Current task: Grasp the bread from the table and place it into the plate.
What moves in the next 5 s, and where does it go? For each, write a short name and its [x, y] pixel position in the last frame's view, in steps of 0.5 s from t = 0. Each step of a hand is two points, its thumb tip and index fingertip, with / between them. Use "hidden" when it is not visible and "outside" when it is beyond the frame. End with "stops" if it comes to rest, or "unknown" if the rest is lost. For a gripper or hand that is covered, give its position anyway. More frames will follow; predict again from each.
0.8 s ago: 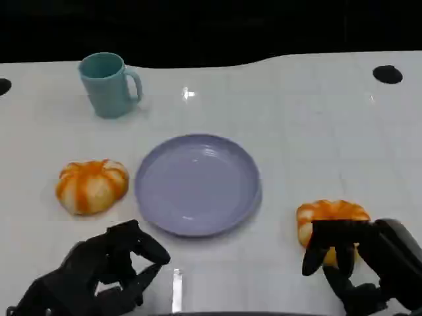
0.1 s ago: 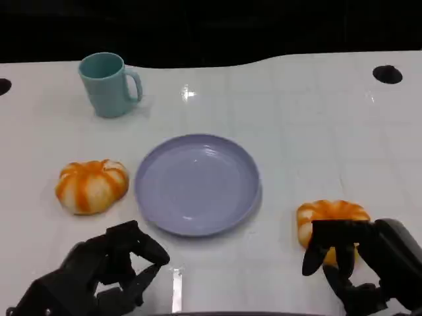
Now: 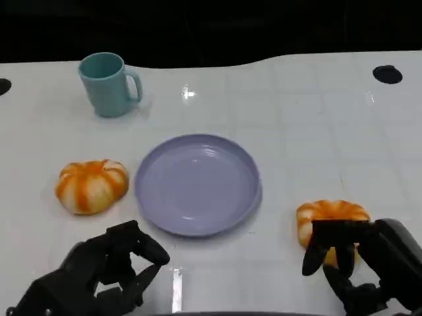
round orange striped bread: [334, 232] [334, 232] [334, 232] [334, 232] [332, 231] [325, 220] [310, 201] [283, 178] [256, 155] [225, 175] [205, 194]
left robot hand: [160, 265]/[167, 260] [160, 265]/[167, 260] [161, 263]/[168, 259] [163, 262]/[171, 257] [166, 261]/[174, 257] [166, 262]/[174, 258] [167, 263]/[175, 259] [168, 263]/[176, 258] [169, 263]/[177, 258] stops
right robot hand: [325, 267]/[307, 273] [323, 265]/[303, 271] [333, 270]/[302, 223] [337, 276]/[303, 205] [329, 269]/[304, 208] [315, 247]/[300, 202] [296, 224]/[285, 188] [269, 204]/[260, 170] [242, 184]/[235, 152] [216, 195]/[199, 163] [196, 205]/[174, 162]

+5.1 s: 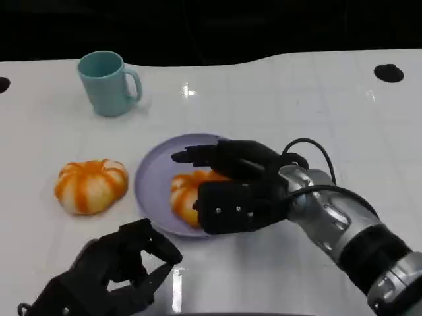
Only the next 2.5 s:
right robot hand: [194, 206]/[173, 157] [225, 215]/[200, 160] [258, 229]/[232, 191] [298, 257]/[277, 254] [322, 272]/[305, 283] [330, 273]/[314, 282]

